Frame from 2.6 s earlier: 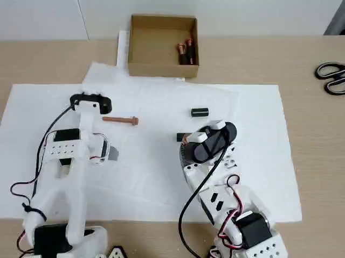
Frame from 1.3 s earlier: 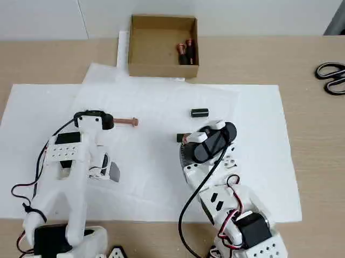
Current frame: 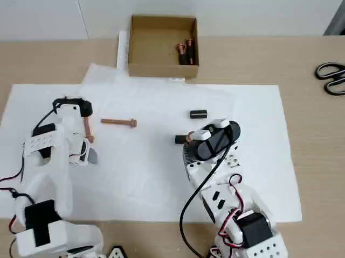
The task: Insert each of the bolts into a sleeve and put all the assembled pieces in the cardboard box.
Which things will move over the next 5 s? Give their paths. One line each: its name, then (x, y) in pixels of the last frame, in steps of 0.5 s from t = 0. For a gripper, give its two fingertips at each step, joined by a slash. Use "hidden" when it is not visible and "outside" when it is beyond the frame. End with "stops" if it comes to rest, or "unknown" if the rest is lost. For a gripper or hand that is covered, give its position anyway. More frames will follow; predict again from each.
copper bolt: (191, 143) (191, 143) (191, 143) (191, 140) (189, 120) (182, 79) (175, 38) hidden hidden hidden hidden
copper bolt: (119, 123) (114, 130) (113, 136) (113, 139) stops
copper bolt: (88, 128) (83, 139) (81, 145) hidden (83, 150) stops
black sleeve: (198, 114) (194, 117) (192, 118) (191, 118) (191, 118) (191, 118) (191, 118) (191, 118) hidden hidden hidden
thin white sheet: (151, 137) (146, 143) (145, 147) stops
left gripper: (95, 161)/(74, 158) (93, 171)/(71, 168) (94, 178)/(73, 173) (95, 169)/(72, 163) (91, 153)/(68, 149) (91, 148)/(67, 146) (91, 144)/(66, 144) stops
right gripper: (185, 144)/(198, 140) (185, 144)/(198, 140) (185, 144)/(198, 140) (185, 141)/(198, 137) (182, 120)/(195, 117) (176, 80)/(188, 77) (169, 40)/(180, 37) (160, 35)/(171, 31) (152, 45)/(162, 40) (150, 43)/(162, 38) (151, 31)/(166, 26)

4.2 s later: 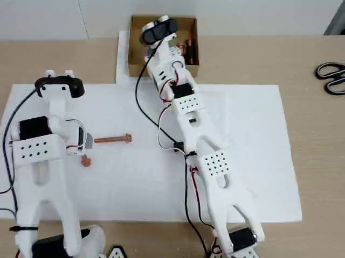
left gripper: (91, 143)/(66, 143) (91, 143)/(66, 143) (91, 144)/(66, 144) (91, 144)/(66, 144) (86, 142)/(60, 142) (85, 149)/(58, 149) (84, 155)/(57, 154) (84, 156)/(57, 155) stops
right gripper: (149, 49)/(159, 45) (151, 38)/(163, 33) (152, 26)/(168, 21) (160, 13)/(179, 8) (210, 5)/(237, 1) (284, 3)/(314, 0) (269, 41)/(301, 40) (242, 101)/(268, 98) (221, 131)/(243, 125) (197, 143)/(216, 133) (184, 148)/(199, 135)

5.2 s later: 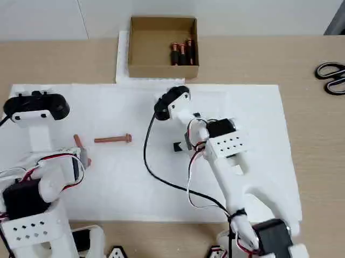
black sleeve: (182, 146) hidden hidden (187, 145) (194, 142) (201, 138) (206, 137) stops
left gripper: (86, 156)/(59, 157) (86, 156)/(59, 157) (86, 156)/(59, 157) (90, 155)/(65, 153) (99, 153)/(81, 144) (109, 150)/(97, 134) (119, 146)/(110, 128) (124, 143)/(117, 128) (122, 140)/(118, 132) stops
right gripper: (181, 149)/(195, 137) (178, 158)/(187, 139) (180, 154)/(190, 139) (184, 150)/(194, 138) (191, 145)/(201, 136) (197, 141)/(207, 134) (201, 139)/(211, 133) stops

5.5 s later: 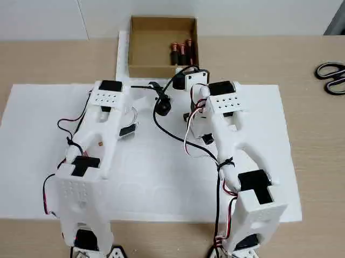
copper bolt: (116, 140) (114, 119) (111, 99) (105, 87) (104, 81) (106, 100) (130, 100) (160, 93) (183, 90) (182, 99) (181, 109)
black sleeve: (206, 137) hidden hidden hidden (220, 109) (210, 113) (206, 121) (203, 129) (200, 136) (196, 139) (191, 142)
left gripper: (123, 139)/(121, 134) (121, 118)/(117, 113) (118, 97)/(112, 93) (111, 79)/(102, 77) (111, 73)/(99, 73) (113, 94)/(101, 94) (137, 93)/(126, 92) (167, 86)/(156, 84) (191, 83)/(179, 80) (189, 92)/(178, 90) (187, 102)/(176, 101)
right gripper: (201, 139)/(211, 133) (206, 138)/(217, 133) (211, 137)/(222, 133) (215, 132)/(227, 128) (212, 112)/(228, 109) (200, 109)/(216, 105) (195, 115)/(211, 111) (194, 123)/(209, 119) (192, 131)/(205, 126) (188, 136)/(201, 129) (184, 141)/(196, 132)

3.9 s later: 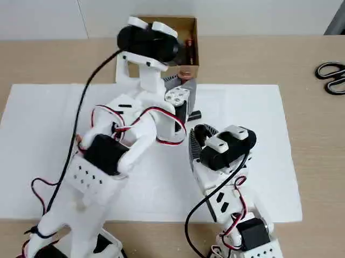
copper bolt: (183, 88) (182, 98) (181, 107) (183, 112) (185, 114) (185, 117) (185, 127) (185, 135) (187, 143) (186, 142) (192, 140)
black sleeve: (201, 135) (197, 138) (192, 141) (190, 143) (190, 144) (190, 145) hidden (187, 147) (187, 147) (187, 147) (192, 144)
left gripper: (191, 81)/(180, 77) (189, 90)/(178, 88) (188, 100)/(176, 98) (189, 106)/(178, 104) (191, 108)/(180, 106) (191, 111)/(180, 109) (191, 123)/(180, 120) (193, 131)/(180, 128) (203, 136)/(182, 129) (180, 126)/(157, 121) (113, 119)/(88, 121)
right gripper: (192, 130)/(206, 125) (188, 135)/(202, 128) (184, 140)/(197, 132) (183, 143)/(195, 133) (183, 143)/(195, 134) (182, 143)/(194, 134) (181, 143)/(193, 135) (180, 143)/(193, 135) (180, 143)/(193, 135) (180, 142)/(193, 135) (185, 137)/(199, 133)

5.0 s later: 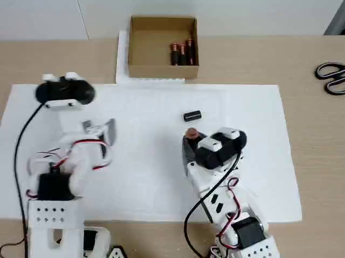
copper bolt: (192, 140) hidden hidden hidden hidden hidden hidden hidden hidden (138, 50) (138, 50)
black sleeve: (192, 144) hidden hidden hidden hidden hidden hidden hidden hidden hidden (150, 66)
left gripper: (113, 119)/(88, 121) (108, 119)/(82, 121) (102, 119)/(77, 120) (98, 119)/(73, 120) (100, 126)/(75, 127) (100, 128)/(76, 129) (100, 127)/(76, 128) (100, 127)/(76, 128) (100, 127)/(76, 128) (100, 127)/(76, 128) (97, 128)/(72, 129)
right gripper: (185, 137)/(199, 133) (176, 97)/(190, 93) (168, 58)/(180, 53) (159, 28)/(171, 23) (152, 34)/(162, 29) (147, 47)/(157, 43) (143, 51)/(153, 46) (139, 52)/(152, 45) (139, 49)/(154, 42) (144, 34)/(161, 27) (180, 11)/(199, 5)

